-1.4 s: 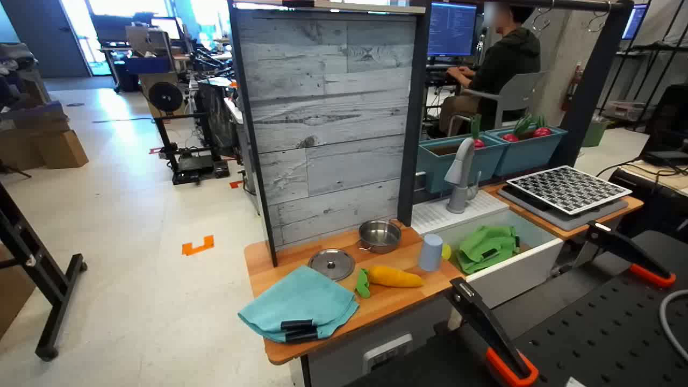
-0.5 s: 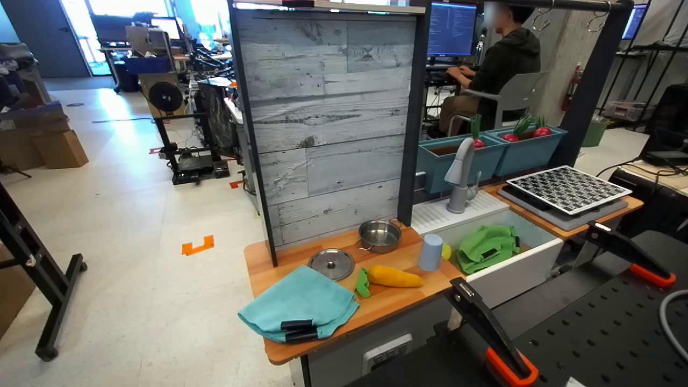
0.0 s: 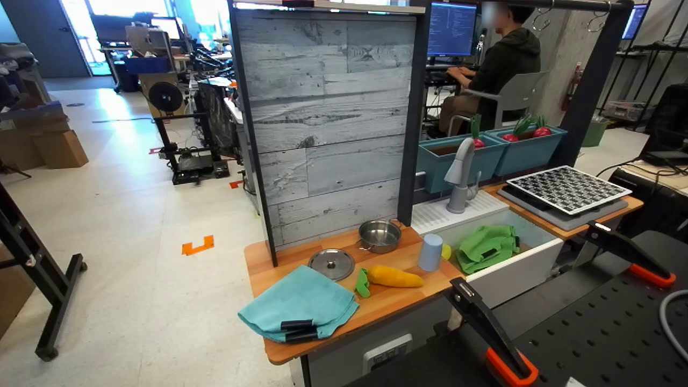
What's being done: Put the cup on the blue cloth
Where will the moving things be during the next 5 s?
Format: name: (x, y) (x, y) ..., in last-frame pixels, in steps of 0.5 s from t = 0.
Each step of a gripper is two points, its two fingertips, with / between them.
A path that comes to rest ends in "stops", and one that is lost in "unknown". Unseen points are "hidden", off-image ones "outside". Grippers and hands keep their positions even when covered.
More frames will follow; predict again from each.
gripper: outside outside outside outside outside outside outside outside (586, 22)/(527, 35) (531, 116)/(481, 128) (492, 184)/(449, 195)

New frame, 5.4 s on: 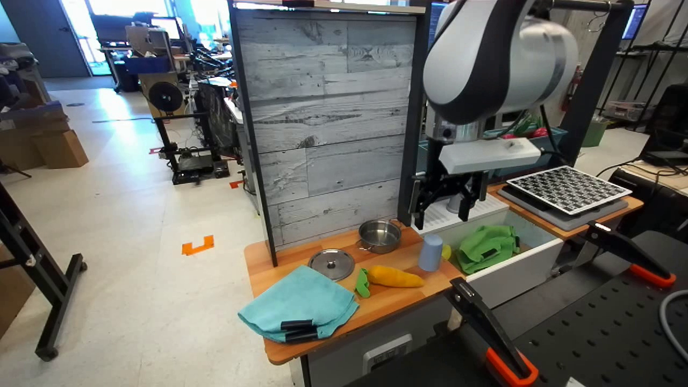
light blue plastic cup: (430, 253) (428, 253) (427, 254) (426, 256) (426, 256) (426, 256) (426, 256) (429, 255) (435, 253) (425, 233) (403, 220)
gripper: (462, 219)/(421, 227) (443, 241)/(406, 247) (429, 251)/(412, 254) (424, 252)/(417, 253) (440, 243)/(413, 248) (445, 240)/(409, 249) (450, 240)/(413, 251) (447, 248)/(425, 256) (446, 247)/(428, 253) (444, 223)/(426, 231) (411, 211)/(393, 221)

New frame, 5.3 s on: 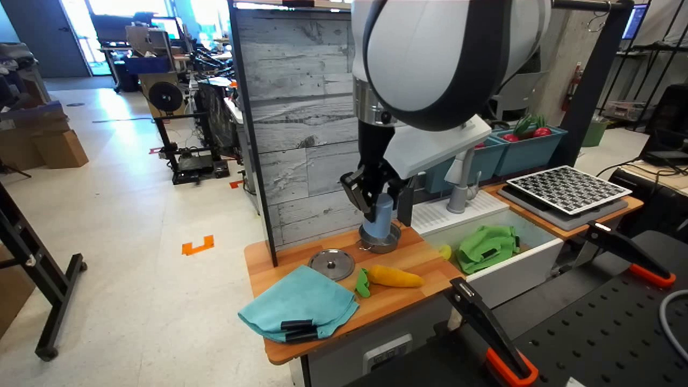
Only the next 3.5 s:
light blue plastic cup: (378, 217) (358, 236) (339, 255) (326, 271) (319, 278) stops
gripper: (390, 207)/(371, 217) (367, 215)/(348, 228) (350, 242)/(332, 256) (335, 259)/(317, 274) (329, 266)/(311, 281) (335, 257)/(300, 287) (338, 254)/(303, 285) (347, 242)/(308, 274)

